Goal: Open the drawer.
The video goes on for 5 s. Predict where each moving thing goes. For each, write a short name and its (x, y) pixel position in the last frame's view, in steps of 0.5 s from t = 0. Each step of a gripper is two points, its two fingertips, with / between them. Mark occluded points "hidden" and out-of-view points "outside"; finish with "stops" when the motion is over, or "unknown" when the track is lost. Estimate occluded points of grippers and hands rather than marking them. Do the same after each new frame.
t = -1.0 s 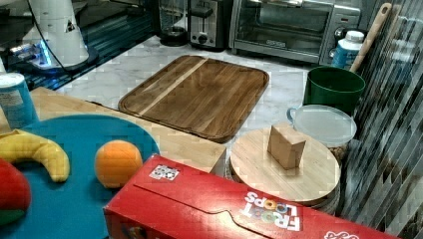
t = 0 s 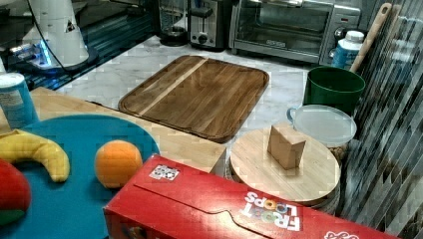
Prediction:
wooden drawer with black handle: (122, 140) (122, 140) (122, 140) (122, 140) (122, 140) (122, 140) (122, 140) (122, 140) (122, 140) (129, 134) (142, 124)
black robot gripper: outside outside (167, 60)/(191, 51) (162, 82)/(186, 70) (157, 104)/(180, 89) (153, 123)/(174, 106) (150, 130)/(172, 114) (149, 134)/(172, 119) (148, 136)/(173, 121) (156, 128)/(179, 113) (168, 117)/(189, 103)

